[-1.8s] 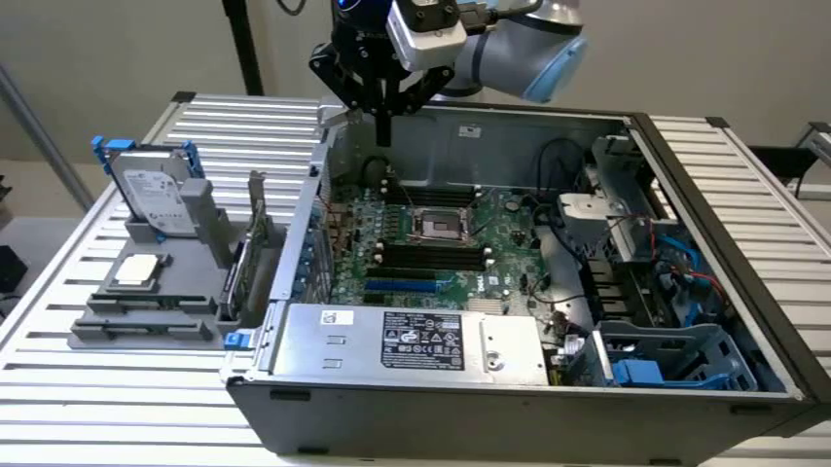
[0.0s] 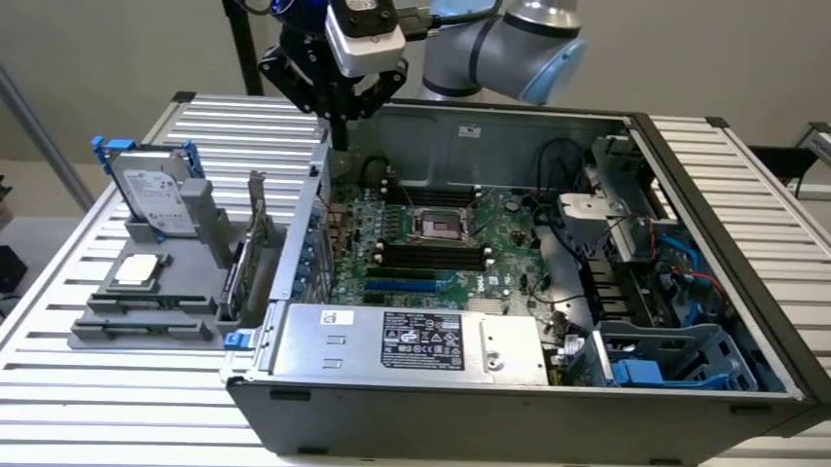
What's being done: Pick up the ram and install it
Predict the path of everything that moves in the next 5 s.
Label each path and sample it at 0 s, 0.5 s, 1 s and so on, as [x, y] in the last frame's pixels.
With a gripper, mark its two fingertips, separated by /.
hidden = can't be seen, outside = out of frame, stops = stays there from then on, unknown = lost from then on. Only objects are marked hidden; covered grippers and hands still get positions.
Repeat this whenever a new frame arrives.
gripper: [341, 145]/[341, 145] [324, 147]/[323, 147] [306, 150]/[305, 150] [285, 154]/[284, 154] [264, 158]/[264, 158] [247, 163]/[247, 163] [232, 168]/[232, 168] [217, 174]/[216, 174] [201, 181]/[200, 180] [184, 186]/[183, 186] [168, 192]/[167, 192]

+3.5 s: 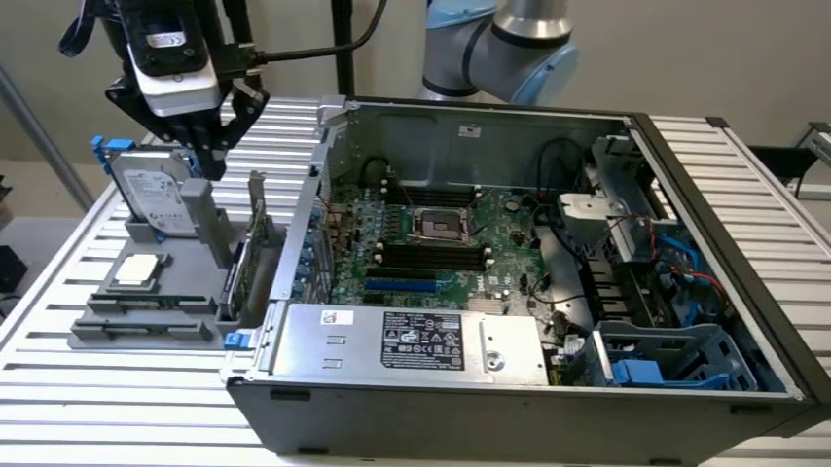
gripper: [217, 174]/[216, 174] [201, 181]/[200, 180] [184, 186]/[183, 186] [168, 192]/[167, 192] [152, 198]/[151, 198] [136, 203]/[136, 203] [122, 207]/[122, 207] [111, 210]/[111, 210] [106, 213]/[105, 213] stops

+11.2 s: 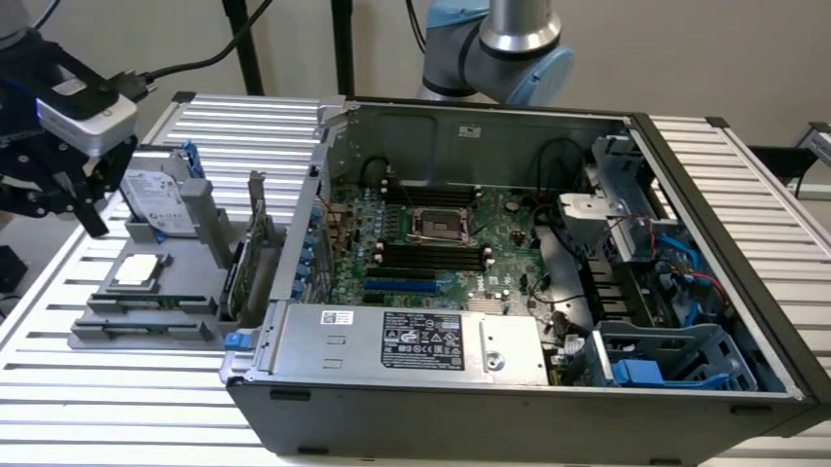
gripper: [99, 229]/[98, 229] [100, 230]/[99, 231] [100, 232]/[100, 232] [102, 234]/[101, 234] [103, 236]/[102, 236] [104, 238]/[104, 238] [105, 240]/[105, 240] [107, 242]/[106, 242] [109, 245]/[109, 246] [111, 249]/[111, 249] [112, 254]/[112, 255]

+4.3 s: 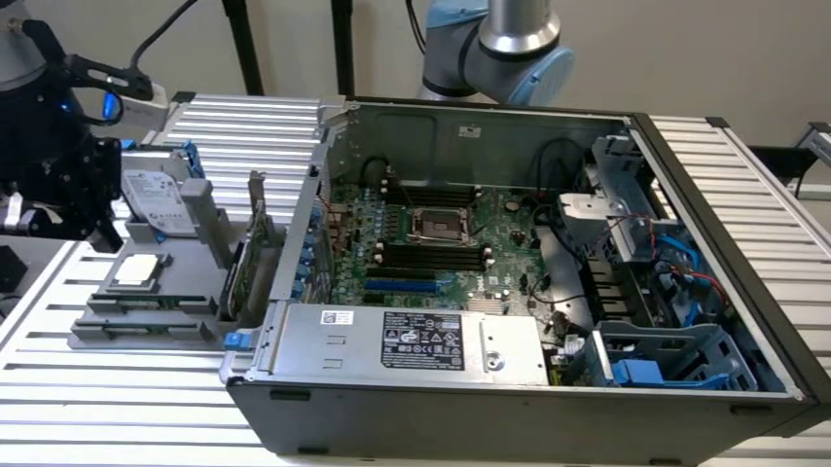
gripper: [111, 247]/[111, 248] [113, 252]/[112, 252] [111, 259]/[111, 259] [110, 266]/[110, 267] [111, 269]/[110, 271] [114, 266]/[104, 282] [118, 269]/[105, 291] [121, 276]/[109, 298] [125, 282]/[113, 303] [129, 287]/[117, 309] [132, 294]/[121, 315]

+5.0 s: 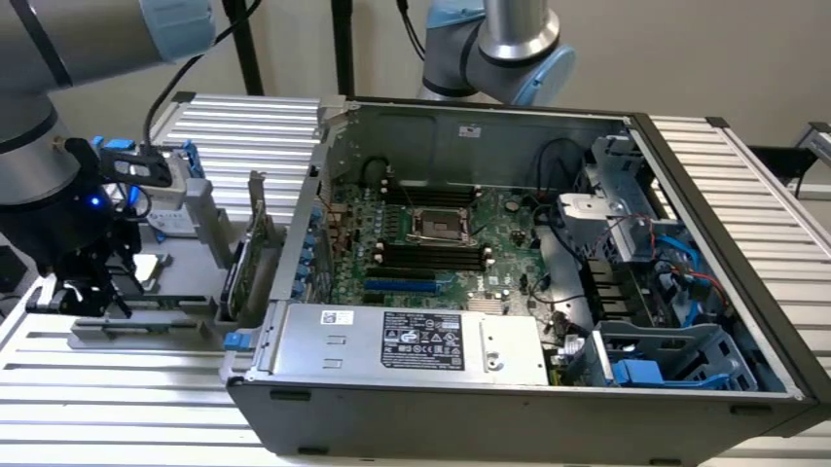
gripper: [132, 294]/[121, 315] [135, 300]/[124, 321] [138, 305]/[127, 327] [141, 310]/[131, 332] [145, 313]/[134, 334] [148, 313]/[138, 334] [150, 315]/[141, 337] stops

